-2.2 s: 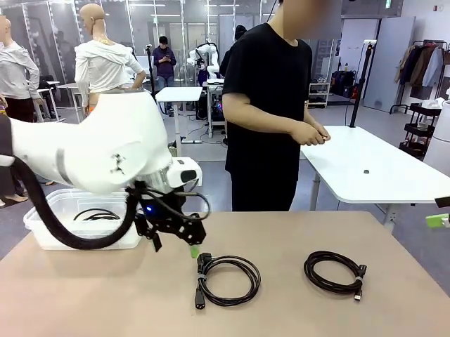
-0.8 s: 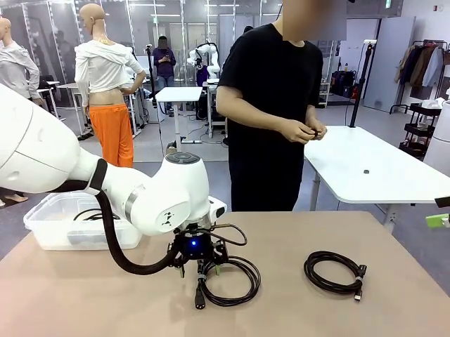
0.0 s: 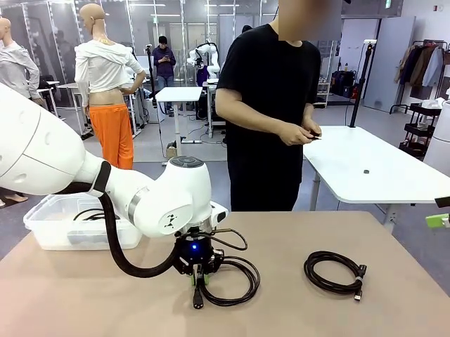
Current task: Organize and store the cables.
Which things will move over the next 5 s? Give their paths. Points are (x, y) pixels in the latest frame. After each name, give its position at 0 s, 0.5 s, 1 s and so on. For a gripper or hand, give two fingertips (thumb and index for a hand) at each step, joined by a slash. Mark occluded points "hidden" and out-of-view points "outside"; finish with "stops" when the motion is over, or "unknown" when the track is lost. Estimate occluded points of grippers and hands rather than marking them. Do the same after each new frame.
coiled black power cable: (226, 281) (219, 271) (201, 248) (188, 234) (184, 234) (135, 206) (97, 186) (94, 197) (87, 215) stops
coiled black audio cable: hidden hidden hidden hidden hidden hidden hidden hidden (325, 127) (303, 131) (281, 134)
small grey cable tie: (366, 171) (366, 171) (366, 171) (366, 171) (366, 171) (366, 171) (366, 171) (362, 165) (341, 137) (314, 134) (286, 131)
hand on the left: (311, 135)/(312, 140) (312, 133)/(313, 137) (312, 129)/(313, 133) (314, 123)/(314, 128) (316, 113)/(315, 119) (328, 117)/(327, 123) (342, 131)/(342, 136) (358, 163)/(363, 165) (341, 134)/(342, 138) (311, 132)/(315, 134) (282, 129)/(287, 131)
hand on the right: (313, 132)/(319, 136) (314, 131)/(319, 135) (316, 129)/(323, 133) (318, 124)/(324, 128) (319, 114)/(321, 118) (321, 116)/(325, 121) (323, 118)/(328, 123) outside (325, 125)/(332, 126) (306, 126)/(309, 130) (286, 127)/(287, 133)
robot's left gripper: (200, 281)/(200, 282) (204, 275)/(198, 275) (178, 219)/(171, 219) (171, 227)/(165, 227) (163, 223)/(157, 222) (99, 171)/(95, 171) (81, 180)/(77, 179) (82, 187)/(75, 186) (85, 188)/(69, 187) (87, 184)/(65, 182) (88, 184)/(66, 181)

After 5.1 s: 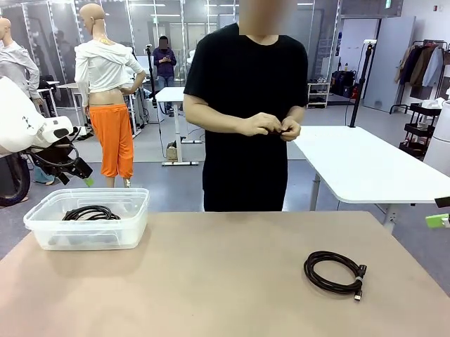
coiled black audio cable: (277, 135) (252, 134) (236, 132) (236, 129) (252, 129) (266, 133) (268, 134) (267, 135) (265, 136) (261, 121) (259, 104)
small grey cable tie: (281, 131) (254, 133) (236, 131) (236, 127) (252, 128) (267, 132) (269, 135) (267, 136) (265, 138) (266, 121) (264, 98)
hand on the left: (276, 128)/(281, 130) (251, 131)/(254, 135) (234, 129)/(237, 133) (234, 125)/(237, 128) (249, 125)/(253, 128) (264, 130)/(267, 134) (266, 132)/(269, 136) (264, 134)/(267, 137) (262, 135)/(265, 139) (258, 116)/(266, 126) (256, 97)/(264, 108)
hand on the right: (283, 128)/(282, 134) (256, 127)/(255, 133) (238, 124)/(237, 129) (237, 121)/(238, 126) (253, 121)/(254, 127) (268, 127)/(267, 132) (270, 130)/(269, 135) (268, 131)/(267, 136) (267, 133)/(266, 137) (266, 115)/(267, 120) (264, 92)/(265, 98)
robot's left gripper: (89, 184)/(66, 181) (89, 184)/(66, 181) (92, 174)/(73, 170) (42, 179)/(40, 168) outside stops
robot's right gripper: (435, 204)/(426, 221) (435, 204)/(426, 221) (435, 204)/(426, 221) (434, 204)/(426, 221) (435, 204)/(426, 221) (435, 204)/(426, 221) (429, 203)/(421, 222) (381, 202)/(369, 223) (359, 237)/(342, 250) (361, 240)/(342, 252) (361, 241)/(342, 252)

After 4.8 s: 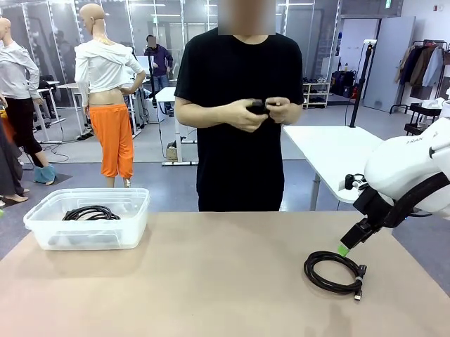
coiled black USB cable: (335, 274) (335, 274) (335, 274) (335, 274) (335, 274) (336, 274) (337, 274) (337, 272) (342, 250) (317, 247) (284, 249)
coiled black audio cable: (258, 110) (259, 97) (259, 95) (260, 97) (261, 98) (261, 100) (260, 102) (260, 103) (260, 104) (262, 103) (265, 101)
small grey cable tie: (266, 107) (260, 85) (256, 82) (257, 84) (259, 87) (259, 91) (258, 92) (258, 94) (259, 98) (263, 100) (267, 102)
hand on the left: (255, 102)/(267, 116) (257, 89)/(259, 95) (257, 86)/(259, 91) (257, 86)/(260, 91) (256, 86)/(261, 92) (255, 89)/(259, 96) (255, 92)/(259, 98) (253, 93)/(258, 99) (256, 93)/(260, 101) (260, 95)/(265, 101) (264, 99)/(270, 100)
hand on the right: (266, 101)/(267, 107) (260, 79)/(261, 85) (255, 77)/(257, 81) (257, 80)/(259, 85) (258, 84)/(260, 88) (258, 88)/(259, 93) (260, 90)/(259, 96) (260, 92)/(259, 98) (260, 96)/(262, 101) (263, 99)/(264, 105) (267, 103)/(265, 110)
robot's right gripper: (361, 241)/(342, 252) (364, 244)/(344, 255) (373, 264)/(342, 265) (386, 279)/(350, 269) (382, 285)/(346, 271) (366, 286)/(355, 281) (362, 285)/(361, 285) (365, 282)/(360, 280) (373, 254)/(368, 253) (374, 253)/(369, 251) (360, 249)/(355, 248)

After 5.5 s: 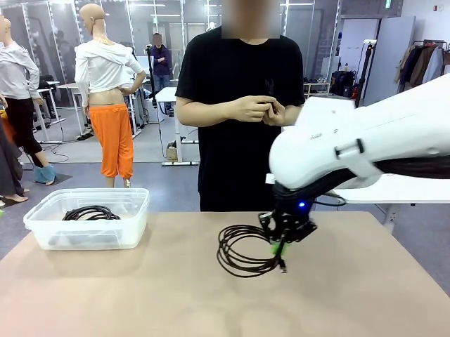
coiled black USB cable: (251, 251) (210, 267) (197, 279) (198, 286) stops
coiled black audio cable: (267, 100) (275, 112) (281, 138) hidden (309, 219) (318, 238) (326, 253) stops
small grey cable tie: (271, 104) (273, 114) hidden hidden (292, 219) (299, 237) (305, 249) stops
hand on the left: (269, 103)/(275, 100) (268, 118)/(277, 124) (261, 147)/(266, 152) outside (198, 177)/(194, 182) (207, 178)/(204, 184) (212, 180)/(209, 186) (216, 192)/(213, 198) (216, 206)/(212, 212) (205, 209)/(201, 215) (203, 206)/(199, 211)
hand on the right: (271, 106)/(266, 114) (276, 117)/(277, 124) (282, 133)/(276, 140) outside (321, 217)/(331, 218) (332, 233)/(343, 236) (334, 231)/(343, 237) (315, 199)/(319, 210) (288, 189)/(288, 195) (279, 192)/(281, 198) (280, 196)/(282, 203)
robot's left gripper: outside outside outside outside outside outside outside outside outside (74, 216)/(67, 201) (160, 256)/(140, 233)
robot's right gripper: (279, 252)/(274, 251) (236, 264)/(232, 264) (221, 275)/(216, 274) (240, 269)/(206, 267) (246, 259)/(213, 256) (272, 249)/(236, 250) (390, 261)/(348, 261) outside/(444, 247) outside stops

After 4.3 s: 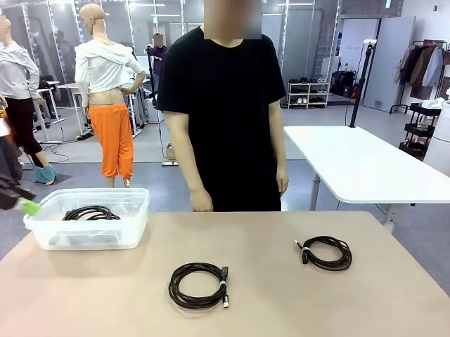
coiled black USB cable: (198, 286) (198, 286) (198, 286) (198, 286) (198, 286) (198, 286) (198, 286) (198, 286) (198, 286) (199, 285) (193, 274)
hand on the left: (212, 209)/(207, 216) (195, 208)/(191, 213) (214, 203)/(212, 208) (217, 201)/(214, 206) outside outside outside outside outside outside outside
hand on the right: (279, 190)/(281, 196) (278, 194)/(281, 201) (282, 199)/(284, 205) (287, 201)/(288, 208) (272, 204)/(274, 210) (247, 205)/(251, 211) (236, 204)/(240, 211) (238, 205)/(243, 211) (244, 206)/(249, 212) (249, 206)/(254, 212) (249, 207)/(253, 212)
robot's left gripper: (31, 213)/(29, 199) (129, 239)/(112, 219) (190, 266)/(168, 243) (191, 263)/(169, 241) (211, 271)/(180, 254) (246, 279)/(208, 270) (241, 281)/(205, 278) (242, 287)/(208, 287) (228, 287)/(222, 287) (228, 286)/(221, 286) (227, 271)/(222, 271)

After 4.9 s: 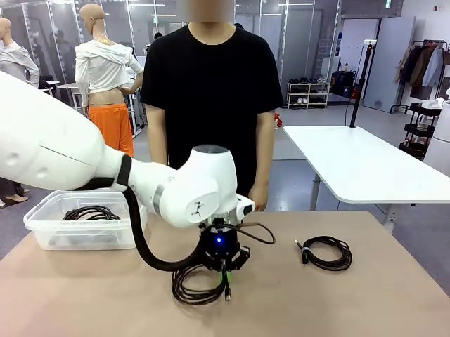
coiled black USB cable: (201, 282) (162, 240) (131, 227) (115, 204) (90, 183) (76, 194) (78, 209) (85, 217) stops
robot's left gripper: (229, 279)/(224, 279) (194, 241)/(189, 240) (161, 232)/(157, 231) (161, 234)/(157, 233) (115, 188)/(112, 186) (90, 194)/(86, 193) (101, 206)/(98, 206) (111, 207)/(90, 205) (105, 203)/(81, 201) (102, 213)/(73, 211) (104, 209)/(74, 207)

